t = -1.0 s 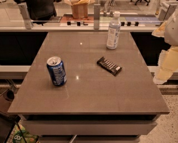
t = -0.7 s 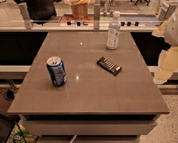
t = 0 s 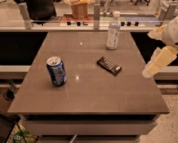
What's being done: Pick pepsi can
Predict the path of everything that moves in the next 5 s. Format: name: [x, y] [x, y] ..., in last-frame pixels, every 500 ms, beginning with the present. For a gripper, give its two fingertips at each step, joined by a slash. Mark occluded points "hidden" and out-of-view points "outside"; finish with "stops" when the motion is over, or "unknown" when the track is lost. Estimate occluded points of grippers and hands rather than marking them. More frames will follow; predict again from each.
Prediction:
robot gripper: [145, 75]/[148, 34] [133, 71]/[140, 33] [122, 67]/[132, 32] [109, 68]/[123, 33] [99, 68]/[115, 34] [89, 73]/[106, 38] [79, 79]/[96, 44] [70, 81]/[86, 46] [60, 80]/[76, 47] [51, 81]/[67, 50] [48, 76]/[60, 54]

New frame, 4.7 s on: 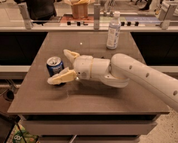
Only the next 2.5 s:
blue Pepsi can: [57, 71] [57, 71] [57, 70] [56, 70] [58, 64] [61, 58]
robot gripper: [49, 81]/[64, 51] [48, 74]/[58, 56] [48, 71]/[56, 57] [47, 71]/[55, 57] [50, 65]/[58, 51] [52, 59]/[61, 45]

